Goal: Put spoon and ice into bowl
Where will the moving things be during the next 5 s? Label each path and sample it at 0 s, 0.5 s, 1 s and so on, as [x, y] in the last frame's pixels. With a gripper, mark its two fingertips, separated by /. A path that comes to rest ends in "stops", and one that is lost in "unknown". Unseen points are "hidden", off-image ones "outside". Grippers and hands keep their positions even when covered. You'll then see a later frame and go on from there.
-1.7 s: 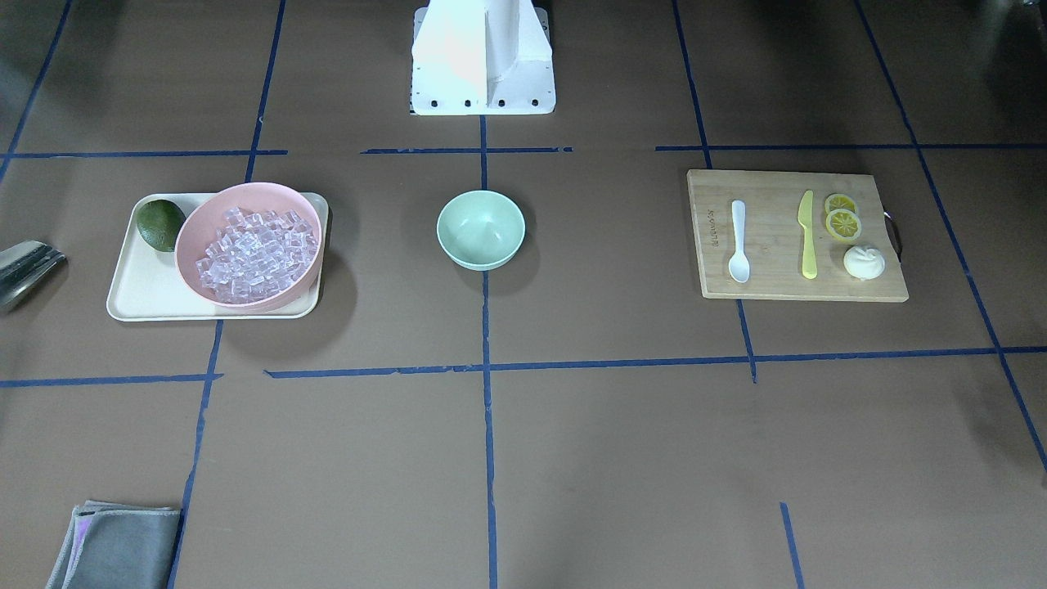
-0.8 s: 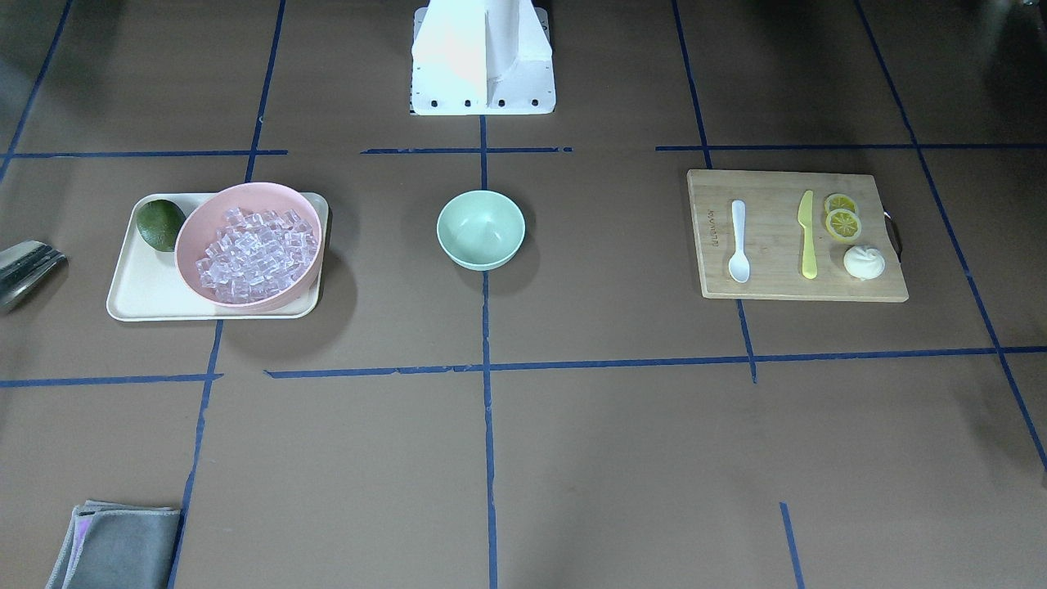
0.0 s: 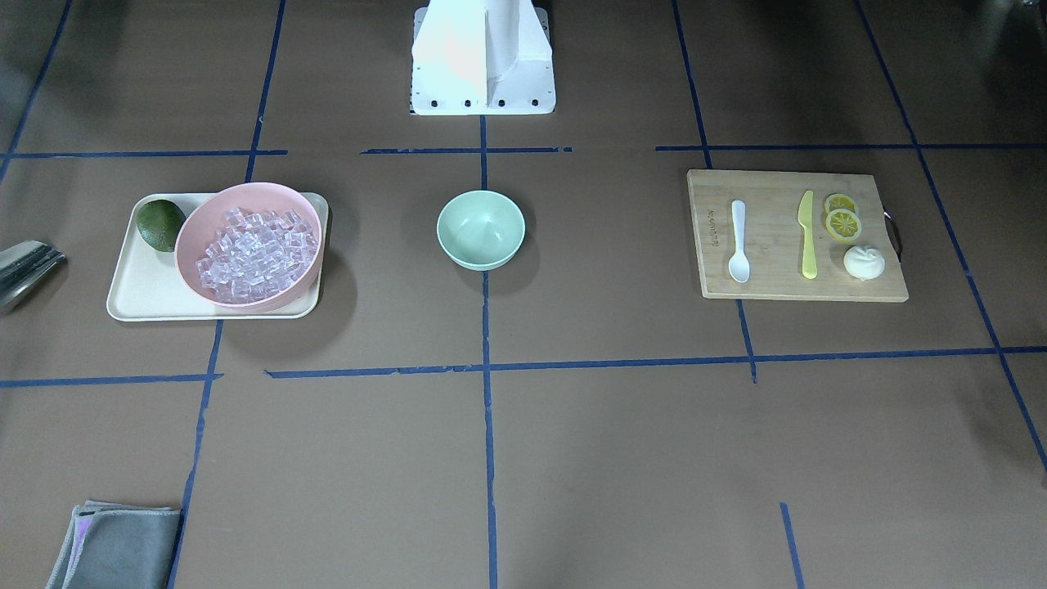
white plastic spoon: [738, 242] [738, 242] [738, 242] [738, 242] [738, 242] [738, 242] [729, 240] [705, 233] [572, 188] [512, 177] [498, 189]
robot's left gripper: outside outside/[1008, 188] [901, 236]/[843, 225] [798, 250]/[742, 237] [773, 255]/[721, 241] [766, 258]/[721, 246] [747, 253]/[738, 250] [711, 244]/[702, 243] [570, 201]/[562, 200] [498, 185]/[490, 184] [490, 204]/[482, 203]

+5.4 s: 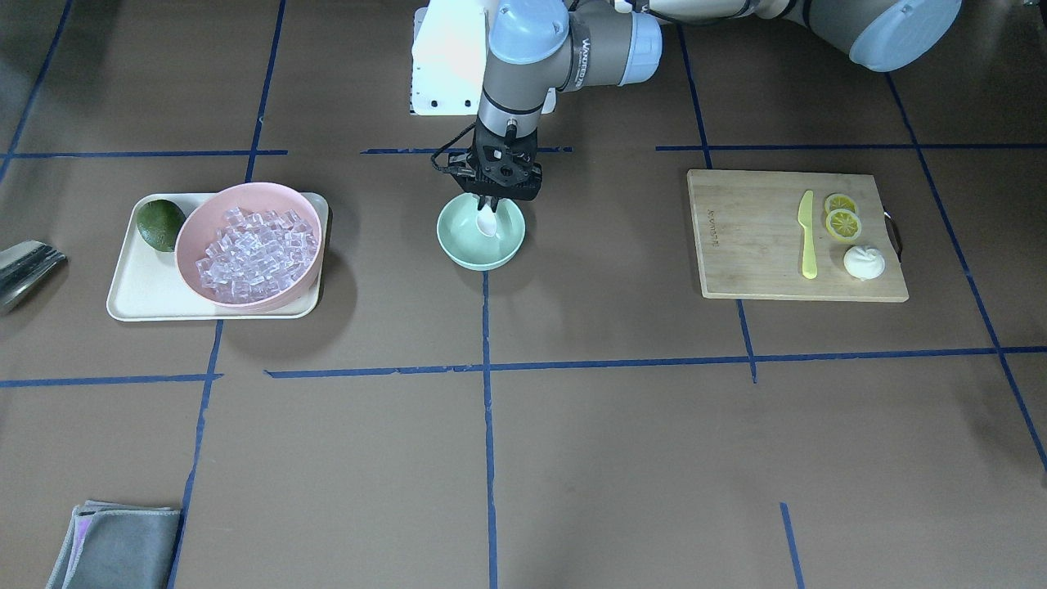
robot's left gripper: [490, 211]/[482, 210] [505, 215]/[470, 210] [538, 208]/[490, 200] [620, 210]/[572, 206] [679, 207]/[626, 208] stops
robot's right gripper: outside outside outside [125, 232]/[68, 235] [259, 234]/[206, 219] [279, 241]/[225, 218] [266, 247]/[215, 223] [271, 245]/[222, 223] [272, 245]/[230, 226] [270, 245]/[233, 229] [261, 244]/[240, 235]

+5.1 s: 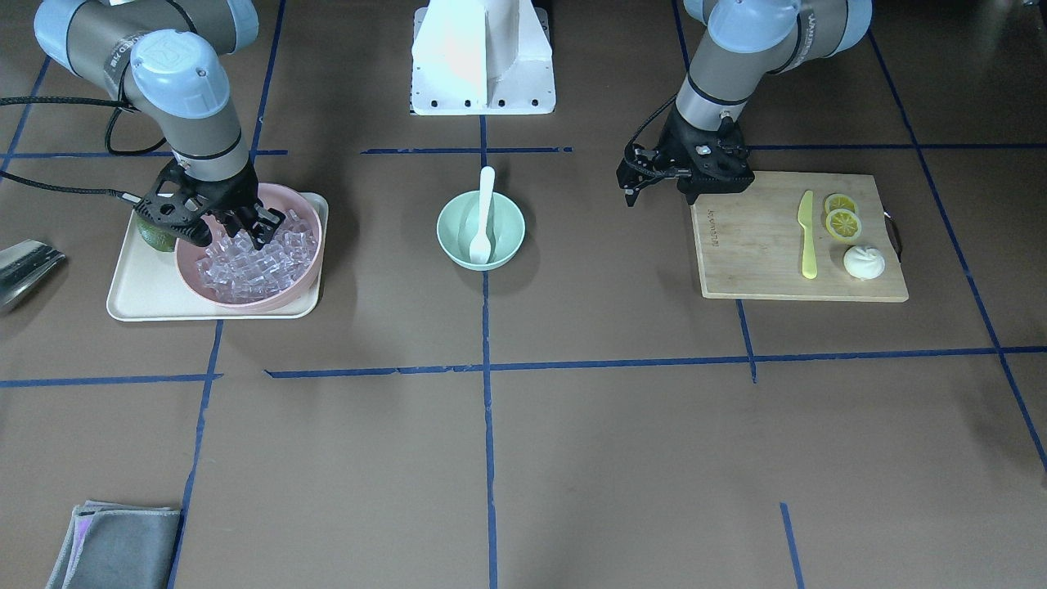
clear ice cube: [262, 242] [300, 235] [339, 227] [426, 223] [467, 221] [469, 228] [472, 234] stops
robot's left gripper: [687, 204]/[631, 206] [686, 204]/[630, 205] [686, 203]/[630, 205] [685, 202]/[630, 204] [684, 201]/[629, 202] [681, 192]/[626, 194] [692, 193]/[637, 195] [730, 191]/[674, 190] [836, 210]/[773, 204] [984, 202]/[915, 189] outside/[1001, 180]
robot's right gripper: [258, 244]/[242, 236] [289, 243]/[276, 237] [406, 209]/[394, 205] [470, 219]/[459, 216] [486, 218]/[466, 214] [486, 230]/[444, 220] [345, 239]/[298, 225] [187, 254]/[130, 248] [17, 240]/outside outside outside

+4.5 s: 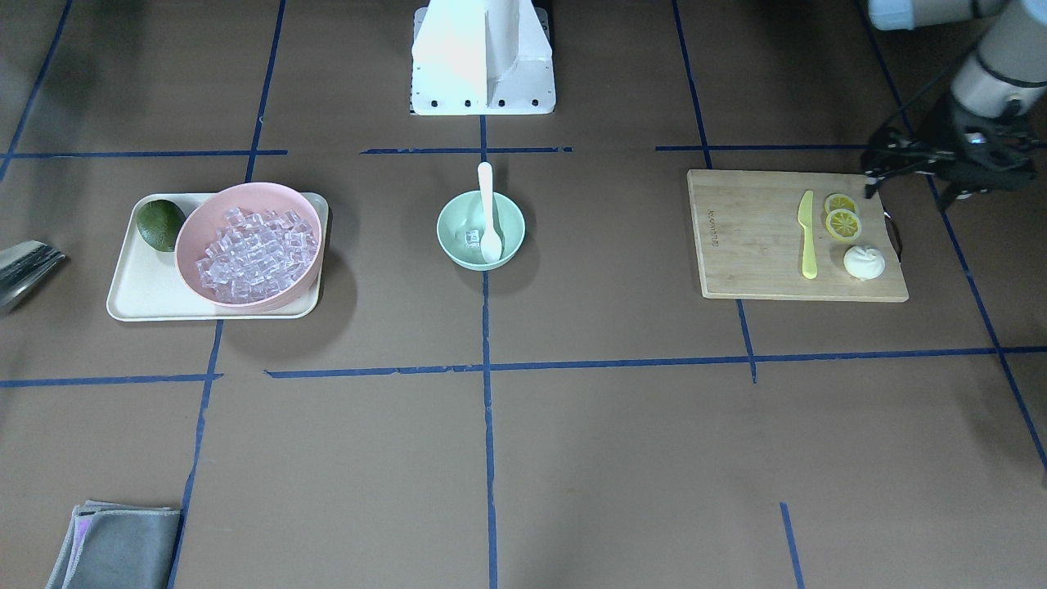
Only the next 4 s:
robot's left gripper: [986, 202]/[918, 189] outside/[1002, 180] outside outside outside outside outside stops

